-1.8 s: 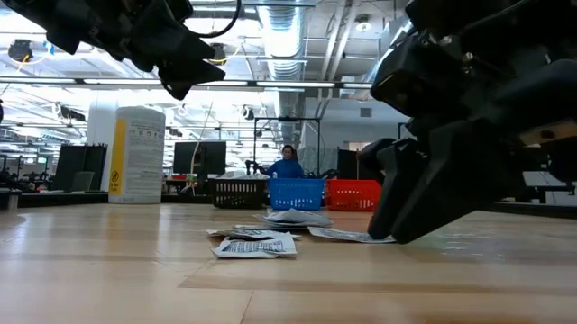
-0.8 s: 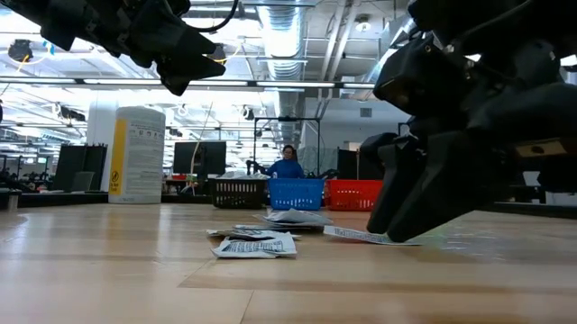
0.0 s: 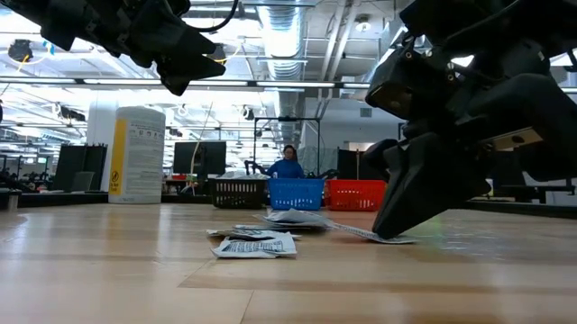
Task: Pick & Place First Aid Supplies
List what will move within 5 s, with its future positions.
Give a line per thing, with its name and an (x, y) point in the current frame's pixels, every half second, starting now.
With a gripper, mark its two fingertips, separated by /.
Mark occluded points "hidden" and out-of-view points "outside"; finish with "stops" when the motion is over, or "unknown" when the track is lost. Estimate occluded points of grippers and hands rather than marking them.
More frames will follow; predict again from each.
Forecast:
white sachet with orange label: (371, 234) (379, 235) (386, 236) (380, 230) (364, 219) (353, 215) (352, 233) (352, 238) (352, 238) (357, 238) (364, 239)
robot's right gripper: (405, 270)/(404, 270) (401, 229)/(400, 229) (412, 193)/(395, 193) (430, 250)/(395, 240) (420, 263)/(410, 260) (418, 263)/(417, 263) (420, 240)/(419, 240) (421, 232)/(405, 231) (422, 230)/(377, 214) (401, 262)/(356, 243) (393, 267)/(372, 261)

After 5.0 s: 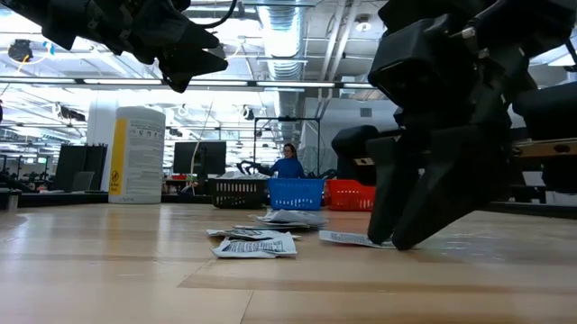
white sachet with orange label: (364, 239) (375, 240) (383, 238) (383, 236) (381, 234) (379, 232) (374, 207) (332, 84) hidden hidden hidden
robot's left gripper: (226, 65)/(216, 45) (226, 65)/(216, 45) (226, 65)/(216, 44) (226, 65)/(216, 44) (226, 64)/(216, 44) (226, 64)/(216, 44) (226, 64)/(217, 43) (232, 45)/(224, 20) outside outside outside
robot's right gripper: (393, 267)/(372, 261) (392, 265)/(392, 265) (389, 215)/(389, 215) (399, 221)/(378, 218) (415, 277)/(374, 263) (399, 275)/(392, 273) (383, 239)/(383, 239) (327, 112)/(327, 112) outside outside outside

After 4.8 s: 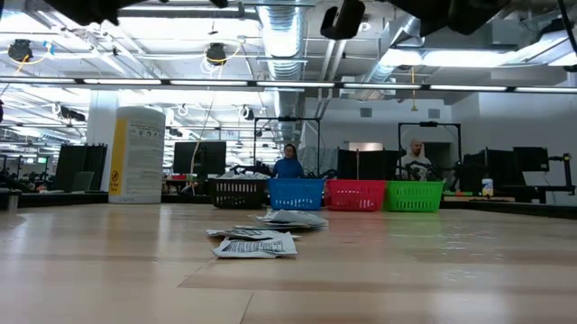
white sachet with orange label: hidden hidden hidden hidden hidden hidden (294, 78) (291, 140) hidden hidden hidden
robot's left gripper: outside outside outside outside outside outside (285, 69)/(285, 68) (283, 132)/(283, 132) (290, 137)/(294, 136) (281, 117)/(285, 114) (248, 99)/(250, 95)
robot's right gripper: outside outside outside outside outside/(287, 3) (308, 91)/(313, 116) (345, 156)/(349, 161) (350, 162)/(352, 161) (356, 165)/(359, 164) (353, 163)/(356, 162) (342, 154)/(341, 153)

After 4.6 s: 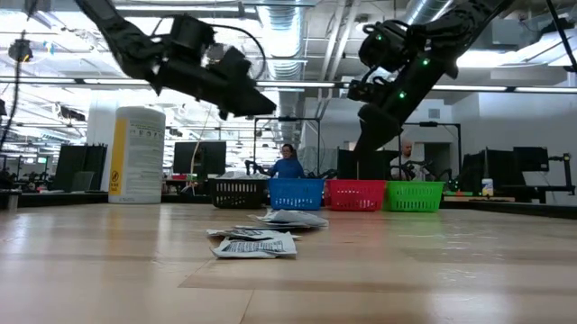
white first aid packet: (292, 216) (292, 216) (292, 216) (292, 216) (291, 216) (292, 199) (292, 177) (296, 121) (311, 91) (331, 131) (345, 160)
robot's left gripper: (274, 111)/(278, 108) (241, 104)/(242, 98) (227, 127)/(225, 121) (222, 128)/(218, 121) (221, 128)/(217, 120) (221, 128)/(218, 120) (221, 128)/(217, 120) (221, 129)/(217, 121) (221, 131)/(219, 124) stops
robot's right gripper: (350, 161)/(353, 160) (336, 146)/(334, 146) (319, 178)/(312, 175) (307, 200)/(296, 195) (311, 232)/(298, 225) (311, 229)/(309, 229) (309, 208)/(309, 208) (294, 110)/(294, 110) (316, 91)/(316, 91) (331, 123)/(331, 123) (342, 171)/(343, 170)

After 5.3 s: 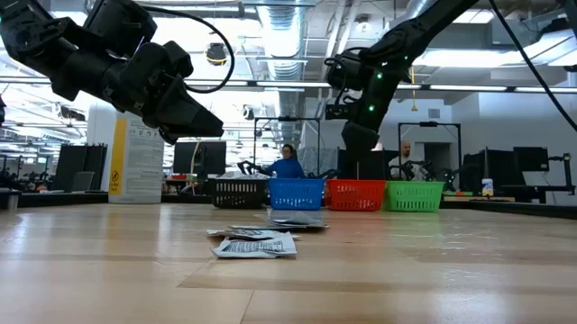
white first aid packet: (291, 221) (291, 221) (291, 221) (291, 221) (291, 221) (291, 221) (288, 221) (291, 222) (287, 198) (280, 168) (300, 135)
robot's left gripper: (223, 133)/(221, 126) (223, 133)/(221, 126) (221, 131)/(219, 124) (215, 125)/(210, 117) (210, 122)/(205, 113) (210, 121)/(205, 112) (210, 121)/(205, 112) (210, 121)/(205, 112) (210, 121)/(205, 112) (210, 121)/(205, 112) (214, 124)/(211, 116)
robot's right gripper: (342, 173)/(343, 170) (329, 134)/(328, 134) (307, 119)/(297, 122) (299, 158)/(282, 157) (305, 188)/(285, 185) (315, 213)/(294, 208) (309, 231)/(292, 226) (301, 228)/(298, 227) (297, 202)/(297, 202) (275, 157)/(275, 157) (294, 126)/(294, 126)

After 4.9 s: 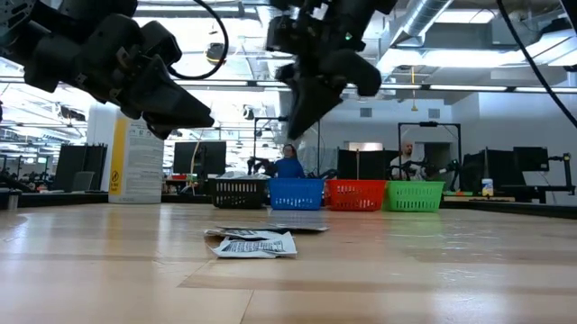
white first aid packet: (288, 139) (345, 121) (353, 142) (355, 173) hidden hidden hidden hidden hidden hidden hidden
robot's left gripper: (212, 122)/(208, 114) (221, 131)/(220, 125) (223, 136)/(225, 132) (224, 136)/(227, 132) (223, 138)/(226, 134) (223, 138)/(226, 134) (224, 135)/(226, 129) (222, 129)/(223, 122) (218, 125)/(217, 116) stops
robot's right gripper: (288, 140)/(288, 140) (340, 118)/(340, 118) (349, 139)/(349, 139) (346, 169)/(346, 169) (346, 176)/(345, 175) (333, 163)/(330, 160) (325, 149)/(315, 147) (316, 120)/(303, 118) (299, 179)/(287, 175) (308, 233)/(294, 228) (318, 256)/(307, 252)

